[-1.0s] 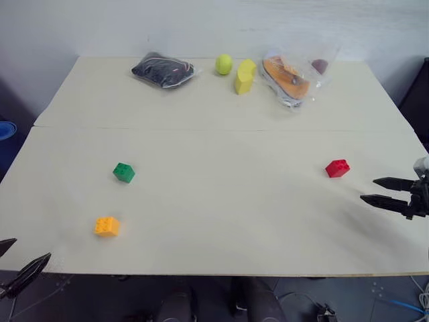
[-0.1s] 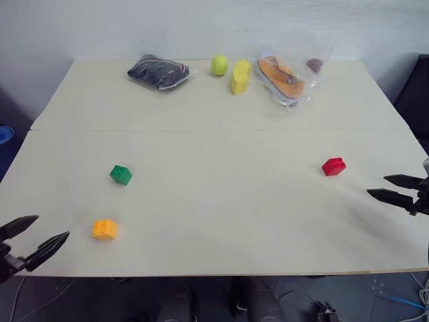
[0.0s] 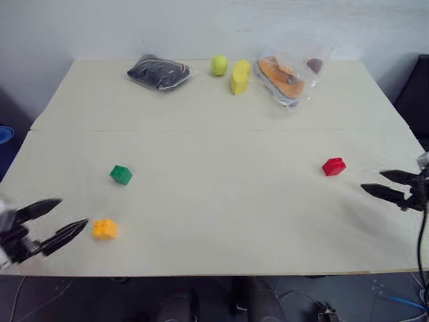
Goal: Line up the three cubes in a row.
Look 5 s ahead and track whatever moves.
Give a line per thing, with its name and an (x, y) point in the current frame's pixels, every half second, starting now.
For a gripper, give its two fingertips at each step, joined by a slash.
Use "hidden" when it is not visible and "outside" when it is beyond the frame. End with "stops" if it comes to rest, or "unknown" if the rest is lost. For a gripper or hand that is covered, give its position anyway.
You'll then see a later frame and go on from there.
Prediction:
red toy brick: (334, 167) (334, 167) (334, 167) (304, 186) (273, 205) (254, 217) stops
green toy brick: (123, 174) (123, 174) (123, 174) hidden hidden hidden (123, 174) (123, 174) (123, 173) (128, 172) (143, 172)
left gripper: (62, 200)/(88, 219) (125, 179)/(140, 211) (179, 160)/(184, 202) (185, 170)/(186, 213) (191, 180)/(188, 225) (186, 183)/(185, 225) (126, 175)/(143, 202) (69, 176)/(98, 188) (109, 163)/(133, 172) (122, 170)/(141, 178) (141, 167)/(154, 177)
right gripper: (379, 172)/(361, 185) (357, 164)/(337, 171) (334, 160)/(315, 163) (300, 180)/(288, 187) (265, 199)/(262, 212) (244, 207)/(246, 227) (248, 185)/(252, 218) (257, 161)/(260, 196) (244, 156)/(246, 195) (242, 159)/(243, 198) (250, 170)/(251, 207)

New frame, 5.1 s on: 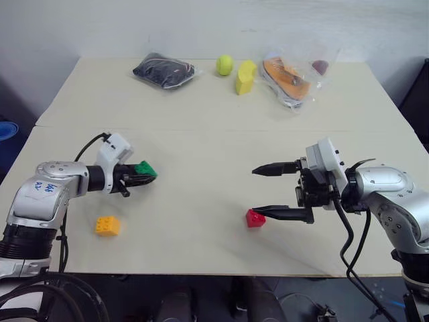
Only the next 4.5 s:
green toy brick: (145, 172) (191, 205) (200, 216) (196, 219) (193, 223) stops
orange toy brick: (106, 227) hidden hidden hidden (106, 227) (106, 227) (106, 228) (113, 229) (134, 221) (150, 216)
left gripper: (145, 166)/(157, 177) (191, 199)/(198, 214) (188, 204)/(192, 223) (164, 197)/(168, 223) (139, 188)/(143, 222) (87, 215)/(90, 251) (108, 209)/(109, 238) (117, 219)/(119, 240) (141, 213)/(136, 239) (158, 208)/(147, 240)
right gripper: (252, 172)/(252, 209) (267, 183)/(267, 218) (272, 186)/(272, 222) (270, 184)/(271, 220) (268, 182)/(270, 219) (259, 182)/(266, 219) (259, 189)/(266, 226) (265, 195)/(269, 231) stops

